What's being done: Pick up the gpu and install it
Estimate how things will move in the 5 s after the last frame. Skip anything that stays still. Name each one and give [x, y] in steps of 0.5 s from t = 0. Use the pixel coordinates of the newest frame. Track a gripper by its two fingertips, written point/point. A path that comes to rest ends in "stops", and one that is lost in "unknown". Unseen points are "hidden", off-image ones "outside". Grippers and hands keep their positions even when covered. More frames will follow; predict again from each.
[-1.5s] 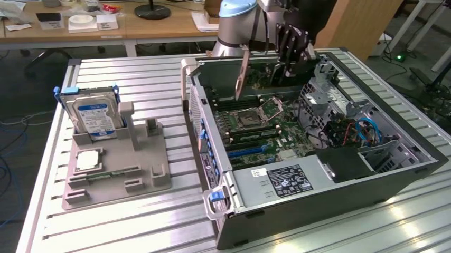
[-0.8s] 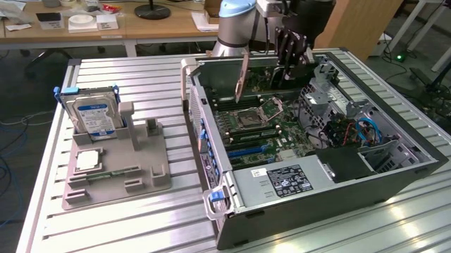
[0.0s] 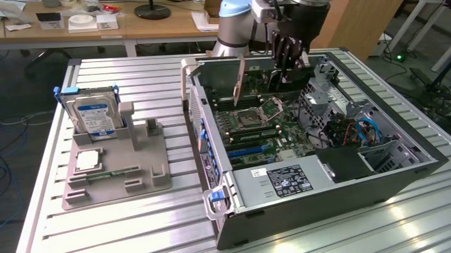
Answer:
graphics card: [272, 82] [270, 85] [268, 87] [264, 91] [266, 93] [265, 95] [263, 96] [262, 99] [261, 101] [260, 104] [259, 107]
gripper: [277, 83]/[280, 89] [276, 87]/[279, 92] [276, 89]/[279, 95] [271, 92]/[274, 97] [272, 94]/[275, 100] [271, 95]/[274, 101] [268, 97]/[271, 103] [268, 100]/[271, 106] [266, 102]/[269, 108] [266, 105]/[269, 111] [267, 108]/[270, 114]

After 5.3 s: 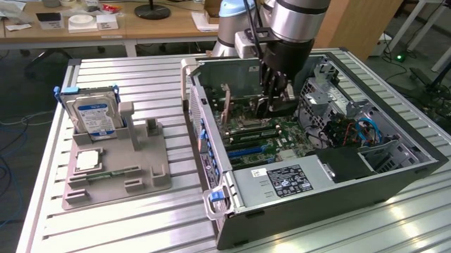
graphics card: [259, 109] [258, 112] [257, 115] [256, 117] [255, 119] [255, 121] [254, 123] [254, 125] [253, 127] [252, 128] [251, 130]
gripper: [265, 110]/[268, 116] [263, 112]/[266, 119] [263, 116]/[266, 122] [262, 118]/[265, 125] [261, 121]/[264, 128] [260, 123]/[263, 129] [261, 125]/[264, 131] [260, 126]/[263, 132] [259, 128]/[262, 134] [259, 130]/[261, 137] [258, 132]/[260, 139]

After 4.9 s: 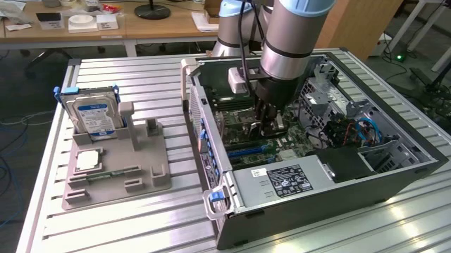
graphics card: [252, 130] [251, 132] [250, 133] [249, 134] [249, 136] [248, 136] stops
gripper: [258, 132]/[261, 138] [257, 134]/[260, 140] [257, 135]/[259, 142] [256, 137]/[258, 144] [255, 138]/[258, 144] [255, 138]/[257, 145] stops

